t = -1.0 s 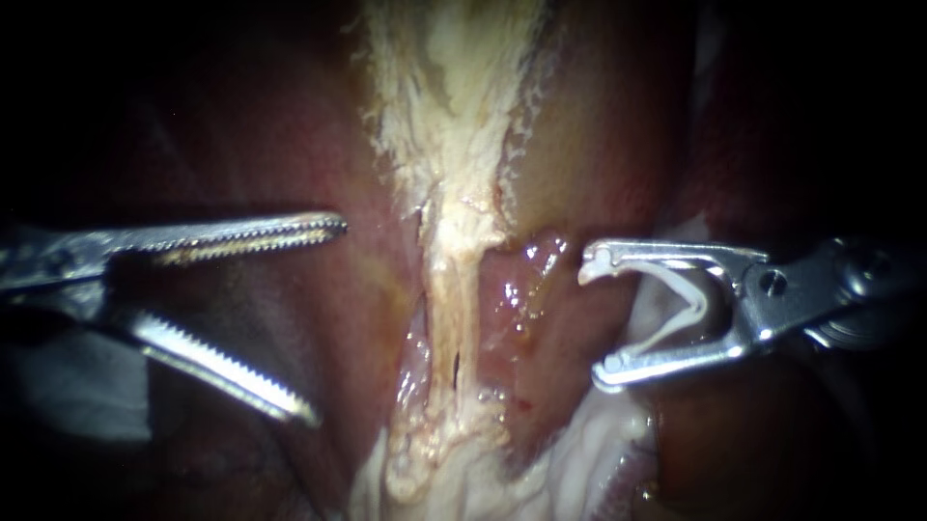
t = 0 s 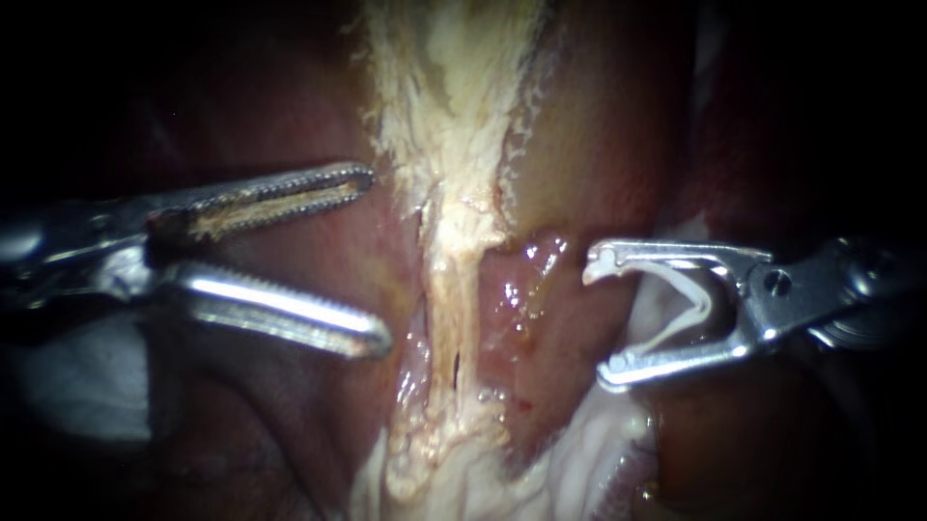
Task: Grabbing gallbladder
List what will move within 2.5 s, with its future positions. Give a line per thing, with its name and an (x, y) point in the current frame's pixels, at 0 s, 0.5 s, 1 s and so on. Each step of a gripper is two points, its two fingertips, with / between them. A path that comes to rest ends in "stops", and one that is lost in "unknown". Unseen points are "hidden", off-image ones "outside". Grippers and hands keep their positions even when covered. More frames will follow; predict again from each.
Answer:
left gripper: (372, 175)/(388, 344) (388, 169)/(424, 294) (436, 158)/(477, 263) (435, 169)/(464, 243) (434, 180)/(451, 223) (433, 191)/(439, 203)

